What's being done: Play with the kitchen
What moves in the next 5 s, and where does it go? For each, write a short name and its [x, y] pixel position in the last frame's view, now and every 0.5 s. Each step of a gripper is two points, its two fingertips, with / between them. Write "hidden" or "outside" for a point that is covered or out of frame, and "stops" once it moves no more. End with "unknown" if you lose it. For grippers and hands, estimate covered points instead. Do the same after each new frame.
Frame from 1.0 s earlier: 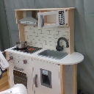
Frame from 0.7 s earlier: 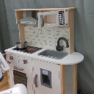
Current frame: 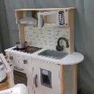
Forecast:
gripper: [7, 57]/[11, 64] [8, 56]/[12, 63] [10, 54]/[14, 61] [12, 57]/[12, 57] [12, 57]/[12, 57] [12, 57]/[12, 57] [12, 57]/[12, 57] [12, 57]/[12, 57] [12, 57]/[12, 57] [12, 57]/[12, 57] [9, 56]/[15, 58]

